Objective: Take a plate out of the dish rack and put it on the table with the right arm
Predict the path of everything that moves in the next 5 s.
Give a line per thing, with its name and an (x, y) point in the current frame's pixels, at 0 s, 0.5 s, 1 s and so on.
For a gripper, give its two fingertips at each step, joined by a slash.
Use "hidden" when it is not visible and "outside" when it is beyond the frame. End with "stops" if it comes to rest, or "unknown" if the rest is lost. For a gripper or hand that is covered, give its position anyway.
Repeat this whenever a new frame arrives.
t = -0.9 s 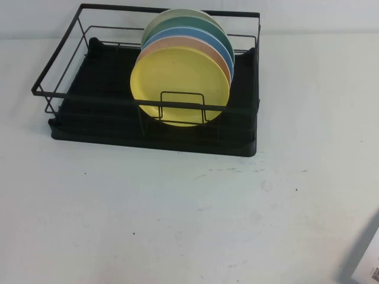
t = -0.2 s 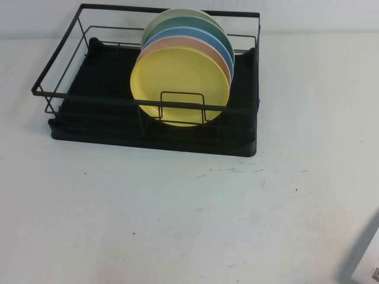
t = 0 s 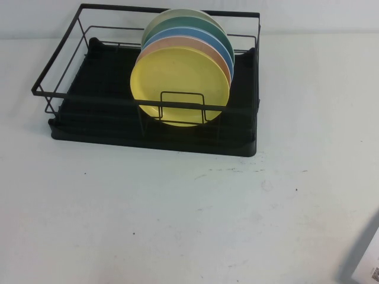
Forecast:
robot's right gripper: outside outside outside (343, 113)/(343, 113) (232, 71)/(232, 71) (197, 55)/(204, 48) (197, 57)/(206, 46) (193, 57)/(201, 46) (190, 62)/(198, 51) (192, 66)/(200, 55) (195, 60)/(198, 55)

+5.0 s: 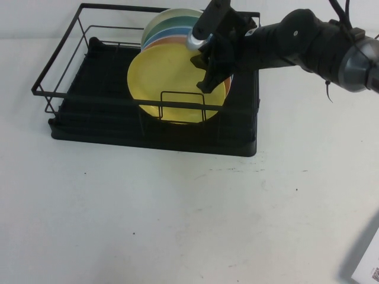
yellow plate: (176, 83) (165, 17) (180, 138) (176, 161) (171, 183) (174, 185) stops
robot's right gripper: (195, 60)/(198, 55) outside (216, 109)/(220, 108) (209, 162)/(213, 163) (206, 175)/(210, 177) (213, 170)/(229, 172) (230, 153)/(234, 153) (317, 164)/(317, 164) outside outside outside

